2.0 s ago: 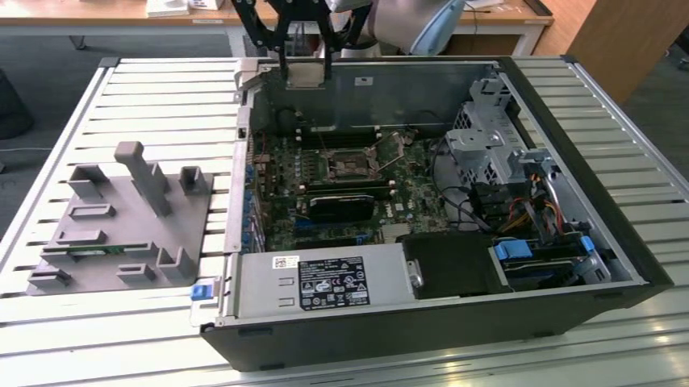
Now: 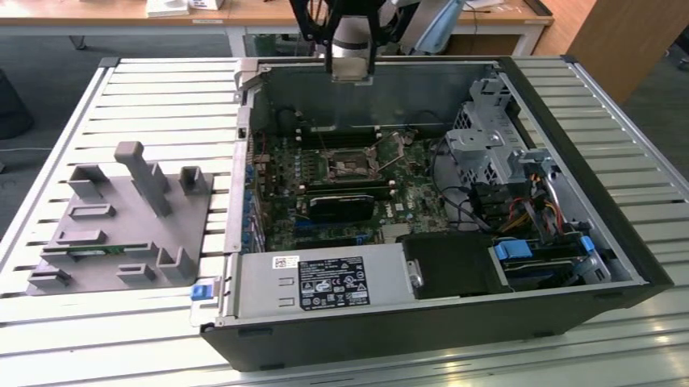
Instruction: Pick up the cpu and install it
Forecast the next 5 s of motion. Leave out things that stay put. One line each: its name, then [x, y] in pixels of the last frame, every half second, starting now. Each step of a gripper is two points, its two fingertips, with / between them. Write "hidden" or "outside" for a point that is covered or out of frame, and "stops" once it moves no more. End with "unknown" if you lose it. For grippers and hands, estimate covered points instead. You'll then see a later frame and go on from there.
silver CPU chip: [350, 69] [354, 68] [358, 68] [365, 67] [369, 67] stops
gripper: [365, 79]/[331, 79] [370, 78]/[336, 78] [373, 78]/[339, 78] [380, 77]/[346, 77] [384, 77]/[350, 77] [386, 77]/[352, 77] stops

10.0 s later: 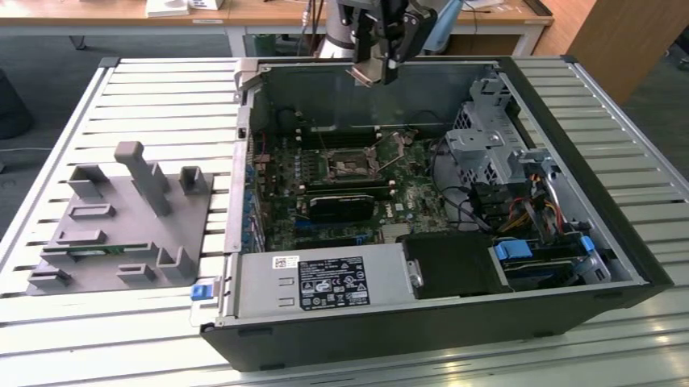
silver CPU chip: [370, 71] [370, 71] [370, 72] [370, 73] [370, 73] [370, 74] [370, 76] [369, 79] [368, 83] [368, 89] [367, 94]
gripper: [386, 91]/[363, 74] [385, 92]/[364, 74] [385, 93]/[366, 74] [383, 94]/[367, 75] [382, 96]/[369, 76] [381, 97]/[370, 77] [379, 99]/[372, 78] [378, 101]/[373, 80] [376, 105]/[371, 85] [375, 111]/[370, 90] [374, 116]/[369, 95]

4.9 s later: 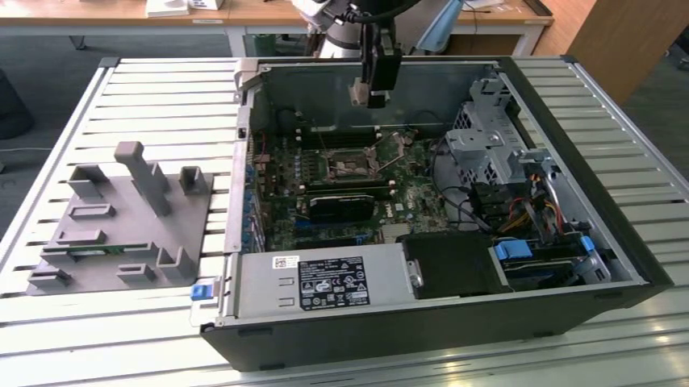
silver CPU chip: [367, 94] [366, 98] [366, 103] [365, 109] [365, 113] [364, 116] [363, 117] [363, 120] [362, 124] [362, 128] [361, 131]
gripper: [375, 115]/[369, 94] [374, 120]/[369, 100] [373, 126]/[368, 105] [372, 131]/[367, 110] [372, 135]/[367, 114] [371, 137]/[367, 117] [371, 139]/[366, 118] [371, 141]/[366, 120] [370, 145]/[366, 124] [370, 148]/[365, 128] [369, 151]/[363, 130]

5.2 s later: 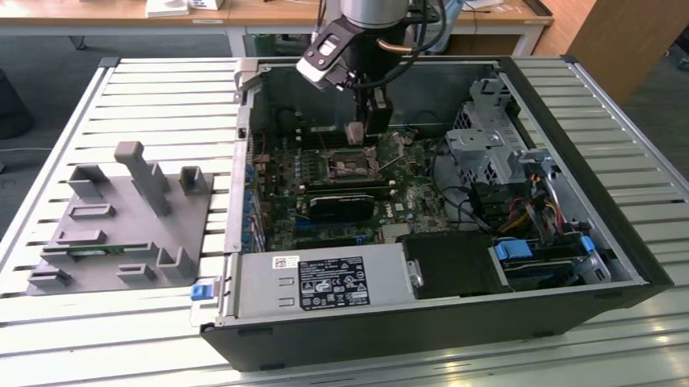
silver CPU chip: [361, 132] [360, 134] [360, 137] [359, 139] [358, 140] [358, 141] [358, 142] stops
gripper: [369, 152]/[363, 131] [369, 154]/[363, 134] [368, 157]/[362, 137] [368, 158]/[362, 138] [368, 160]/[362, 140] [367, 161]/[362, 141] stops

